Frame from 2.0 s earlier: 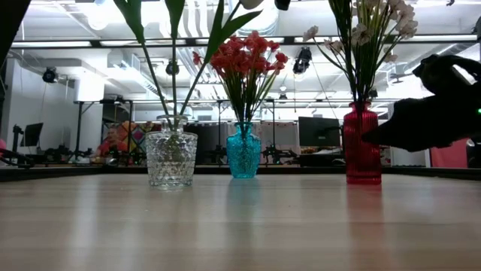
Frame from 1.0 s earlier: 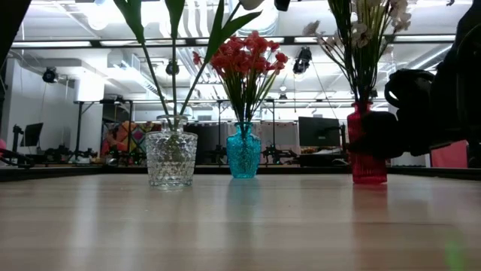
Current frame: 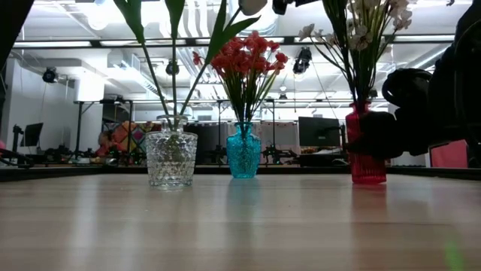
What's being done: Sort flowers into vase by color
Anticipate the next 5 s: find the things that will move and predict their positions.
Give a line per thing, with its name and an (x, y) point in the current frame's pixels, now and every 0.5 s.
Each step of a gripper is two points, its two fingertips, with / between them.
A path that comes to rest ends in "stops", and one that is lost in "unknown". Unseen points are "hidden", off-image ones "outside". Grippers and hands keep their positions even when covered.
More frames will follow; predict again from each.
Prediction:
clear glass vase: (171, 154) (167, 154) (156, 154) stops
pale tulips with long green leaves: (184, 53) (183, 55) (179, 57) (171, 55) (168, 54) stops
robot's left gripper: outside outside (355, 10)/(356, 10) outside outside outside outside outside outside outside outside

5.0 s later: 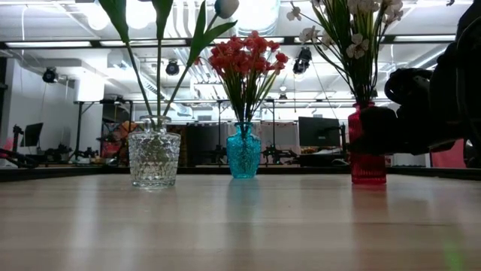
robot's left gripper: outside outside outside outside outside outside (321, 0)/outside outside outside outside (348, 6)/(348, 6)

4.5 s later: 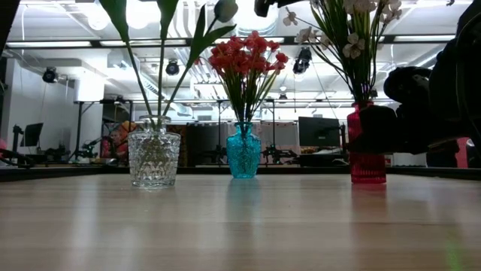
robot's left gripper: outside (348, 6)/(348, 6) (357, 19)/(358, 18) (337, 7)/(346, 1) outside outside outside outside outside outside (108, 29)/(104, 25)
robot's right gripper: (348, 146)/(366, 146) (348, 147)/(366, 146) (348, 147)/(366, 146) (348, 147)/(366, 146) (346, 146)/(365, 145) (345, 148)/(368, 148) (355, 119)/(373, 123) (397, 83)/(399, 97) (385, 4)/(378, 24) outside/(346, 3) (364, 10)/(356, 31)

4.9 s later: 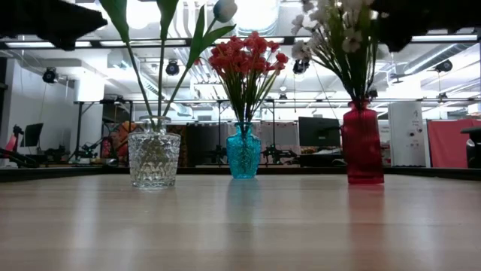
bunch of small white flowers: (347, 48) (356, 47) (364, 47) (370, 47) stops
robot's left gripper: (107, 20)/(103, 15) (108, 33)/(104, 29) (108, 59)/(104, 55) (109, 81)/(107, 79) (109, 84)/(108, 82) stops
robot's right gripper: (360, 3)/(351, 24) (382, 26)/(374, 45) (382, 46)/(373, 63) (386, 78)/(385, 88) (386, 101)/(389, 107) (383, 104)/(385, 107) (383, 101)/(385, 105) (382, 98)/(385, 103) stops

